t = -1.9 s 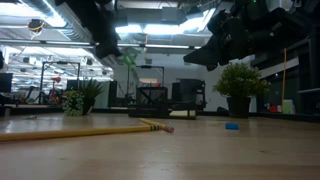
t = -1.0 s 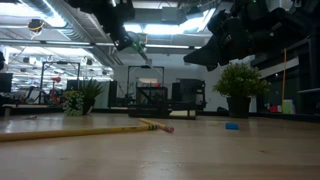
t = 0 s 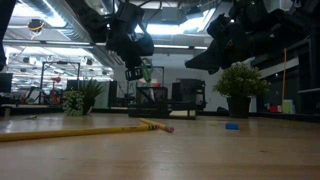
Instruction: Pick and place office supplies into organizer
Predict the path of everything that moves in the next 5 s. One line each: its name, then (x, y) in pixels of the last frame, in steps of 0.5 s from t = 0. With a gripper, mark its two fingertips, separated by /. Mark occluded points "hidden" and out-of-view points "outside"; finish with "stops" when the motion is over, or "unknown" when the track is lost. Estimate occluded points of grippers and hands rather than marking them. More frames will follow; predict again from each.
green-handled scissors: (148, 76) (151, 78) (150, 81) (149, 83) (148, 87) stops
robot's left gripper: (137, 62)/(137, 63) (140, 64)/(140, 65) (139, 67)/(139, 68) (138, 69)/(138, 71) (138, 71)/(139, 75) (140, 62)/(141, 66) (146, 45)/(146, 45) (147, 45)/(147, 45) (153, 72)/(153, 72) (148, 85)/(148, 85) (153, 84)/(152, 84)
robot's right gripper: (186, 65)/(186, 66) (186, 65)/(186, 66) (186, 65)/(186, 66) (186, 65)/(186, 65) (186, 65)/(186, 65) (186, 65)/(186, 65) (186, 64)/(186, 64) (193, 49)/(192, 49) (204, 48)/(204, 48) (208, 56)/(208, 56) (208, 56)/(208, 56)

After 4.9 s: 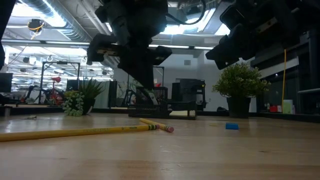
yellow pencil: (157, 125) (157, 125) (157, 125) (158, 125) (154, 125) (153, 125) (152, 125) (152, 125) (151, 125) (156, 93) (161, 61)
yellow pencil: (75, 132) (75, 132) (74, 132) (70, 131) (65, 129) (62, 127) (60, 126) (58, 125) stops
robot's left gripper: (150, 85)/(150, 86) (156, 87)/(151, 88) (154, 106)/(147, 107) (150, 120)/(143, 122) (148, 121)/(140, 123) (143, 123)/(135, 123) (139, 123)/(132, 124) (137, 123)/(135, 123) (139, 122)/(137, 122) (148, 98)/(146, 98) (155, 53)/(154, 53)

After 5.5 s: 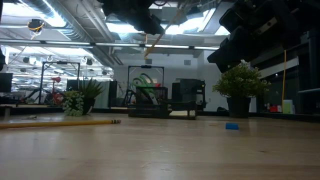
yellow pencil: (166, 30) (162, 32) (163, 49) (166, 62) (169, 66) (168, 67) (168, 68) (168, 69) (167, 72) (167, 83) (167, 87)
robot's left gripper: (163, 30)/(162, 30) (160, 33)/(159, 33) (163, 47)/(162, 47) (165, 62)/(164, 61) (167, 67)/(167, 66) (167, 67)/(167, 66) (165, 66)/(164, 65) (165, 70)/(165, 69) (167, 69)/(166, 68) (167, 67)/(166, 65) (166, 41)/(165, 39)

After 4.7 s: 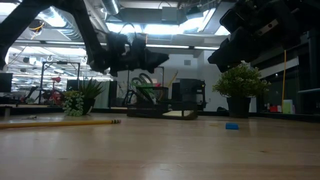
robot's left gripper: (167, 56)/(166, 54) (162, 48)/(160, 46) (135, 55)/(133, 54) (109, 51)/(109, 51) (96, 45)/(96, 45) (91, 67)/(88, 63) (88, 101)/(87, 100) (81, 113)/(82, 112) (93, 111)/(94, 110) (89, 123)/(90, 125) (87, 124)/(88, 125)
robot's right gripper: (210, 60)/(210, 61) (210, 60)/(209, 60) (209, 59)/(209, 60) (212, 57)/(211, 58) (222, 44)/(222, 44) (228, 43)/(228, 44) (229, 46)/(229, 47) stops

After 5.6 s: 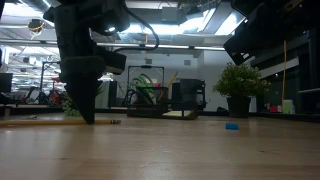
yellow pencil: (57, 123) (80, 99) (105, 71) (138, 23) (150, 25) (148, 39) (152, 55) (155, 65) (156, 71) (157, 76) (161, 84)
robot's left gripper: (87, 125)/(87, 125) (94, 110)/(94, 110) (132, 54)/(132, 54) outside (152, 10)/(153, 10) (149, 26)/(149, 26) (153, 44)/(153, 44) (155, 57)/(155, 56) (156, 63)/(157, 62) (157, 64)/(158, 63) (157, 68)/(158, 67)
robot's right gripper: (229, 48)/(229, 49) (229, 48)/(229, 49) (229, 48)/(229, 48) (228, 46)/(228, 47) (227, 43)/(226, 44) (220, 38)/(219, 38) (218, 39)/(217, 40) stops

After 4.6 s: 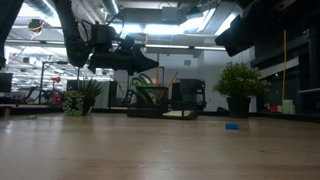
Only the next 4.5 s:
yellow pencil: (157, 76) (162, 86) stops
blue eraser: (232, 126) (232, 126) (232, 126) (232, 126) (232, 126) (232, 126) (232, 126) (230, 126) (224, 125) (223, 125)
robot's left gripper: (157, 64)/(158, 63) (157, 67)/(158, 66) (159, 62)/(160, 62) (158, 31)/(158, 29) outside outside outside outside outside outside
robot's right gripper: (219, 41)/(218, 42) (219, 41)/(218, 41) (219, 41)/(218, 41) (217, 27)/(216, 28) (224, 25)/(223, 26) (233, 74)/(223, 75) (240, 124)/(226, 116) (240, 130)/(225, 125) (239, 129)/(225, 127) (236, 130)/(224, 126)

